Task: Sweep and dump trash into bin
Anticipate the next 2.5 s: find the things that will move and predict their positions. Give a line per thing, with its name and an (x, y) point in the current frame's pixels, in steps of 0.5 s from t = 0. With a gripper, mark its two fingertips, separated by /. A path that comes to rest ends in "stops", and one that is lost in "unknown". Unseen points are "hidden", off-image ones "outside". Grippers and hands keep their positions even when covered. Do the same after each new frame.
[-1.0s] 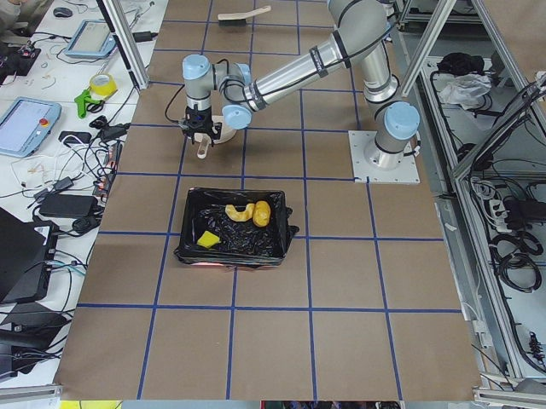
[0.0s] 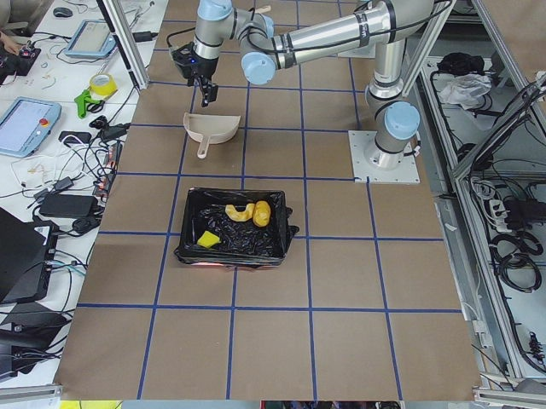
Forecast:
robot's left gripper: (203, 107)/(189, 89) (228, 88)/(216, 69) (251, 85)/(239, 67) (259, 77)/(256, 59) (267, 75)/(265, 57) (266, 73)/(265, 56)

